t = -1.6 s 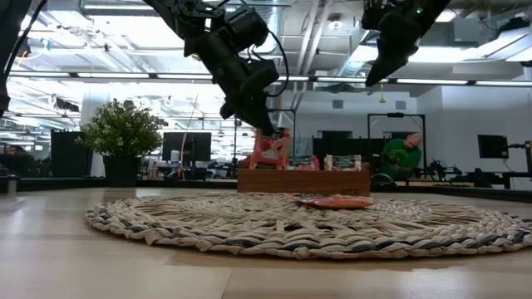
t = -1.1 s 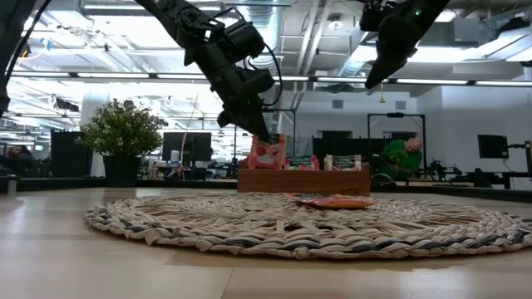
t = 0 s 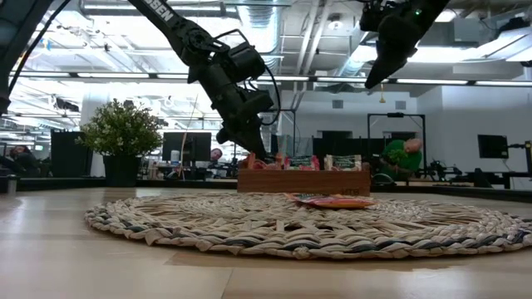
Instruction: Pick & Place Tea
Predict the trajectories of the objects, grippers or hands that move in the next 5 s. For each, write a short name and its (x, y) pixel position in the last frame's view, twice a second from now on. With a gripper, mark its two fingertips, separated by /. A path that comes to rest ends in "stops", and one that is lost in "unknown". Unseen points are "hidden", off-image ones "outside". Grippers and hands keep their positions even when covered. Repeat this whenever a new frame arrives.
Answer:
robot's left gripper: (264, 157)/(264, 157) (263, 158)/(264, 158) (259, 157)/(265, 155) (251, 117)/(258, 113) (272, 94)/(274, 83) (287, 131)/(289, 117) (303, 146)/(310, 135) (312, 150)/(322, 141) (312, 181)/(322, 176) (308, 183)/(317, 180) (307, 182)/(317, 180)
robot's right gripper: (366, 87)/(367, 88) (366, 87)/(367, 88) (366, 87)/(367, 88) (366, 85)/(366, 86) (366, 83)/(366, 84) (366, 80)/(366, 81) (377, 56)/(377, 58) (421, 36)/(420, 43) (438, 38)/(435, 45) stops

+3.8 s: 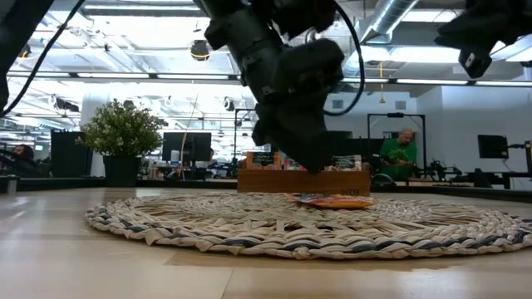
orange tea packet: (331, 200) (331, 200) (331, 200) (331, 200) (326, 199) (325, 198) (325, 197) (318, 149) (288, 116) (276, 123) (273, 140)
robot's left gripper: (319, 169)/(329, 162) (307, 184)/(316, 180) (308, 182)/(317, 180) (308, 182)/(317, 180) (299, 201)/(308, 203) (297, 203)/(303, 204) (305, 200)/(305, 200) (320, 122)/(320, 122) (290, 96)/(290, 96) (278, 103)/(278, 103) (270, 123)/(270, 123)

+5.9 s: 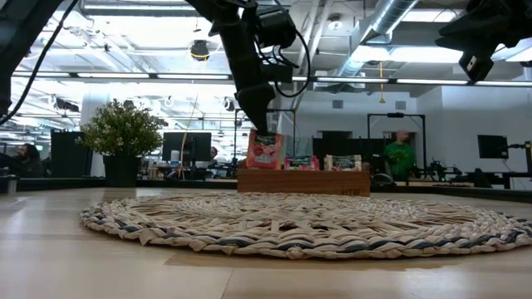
orange tea packet: (264, 153) (267, 154) (265, 159) (263, 163) (261, 168) stops
robot's left gripper: (265, 133)/(265, 133) (269, 134)/(269, 134) (269, 140)/(269, 140) (269, 143)/(269, 143) (269, 146)/(269, 146) (262, 153)/(262, 153) (262, 153)/(262, 153) (259, 153)/(261, 154) (256, 138)/(260, 141) (272, 138)/(276, 138) (267, 147)/(271, 147)

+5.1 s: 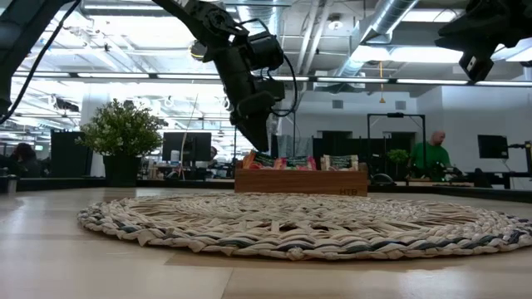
robot's left gripper: (264, 150)/(267, 150) (261, 151)/(265, 152) (262, 147)/(266, 150) (258, 151)/(262, 152) (248, 152)/(252, 156) (244, 144)/(248, 148) (258, 138)/(260, 139) (257, 152)/(258, 155) stops

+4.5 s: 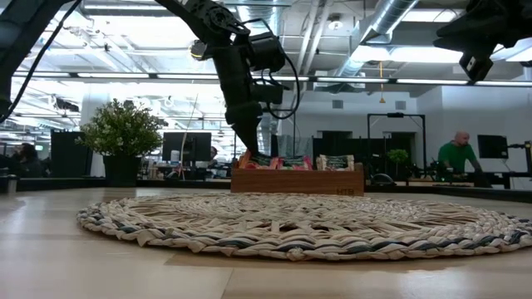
robot's left gripper: (256, 153)/(256, 155) (256, 154)/(256, 154) (256, 154)/(256, 154) (261, 142)/(261, 142) (258, 146)/(258, 146) (261, 148)/(261, 148) (250, 150)/(250, 150) (248, 151)/(248, 151) (252, 150)/(252, 150) (253, 150)/(253, 150) (251, 144)/(253, 147)

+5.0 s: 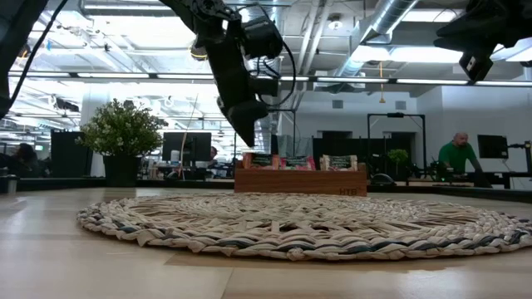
robot's left gripper: (251, 144)/(253, 147) (202, 67)/(208, 63) (163, 69)/(166, 60) (158, 70)/(159, 60) (155, 88)/(153, 77) (152, 103)/(151, 95) (153, 101)/(153, 93) (150, 113)/(150, 106) (150, 108)/(150, 100) (147, 86)/(146, 76) (146, 81)/(145, 71)
robot's right gripper: (435, 37)/(433, 44) (436, 41)/(434, 48) (442, 45)/(439, 51) (456, 17)/(450, 24) (464, 6)/(455, 14) (447, 29)/(440, 35) (444, 46)/(436, 51) stops

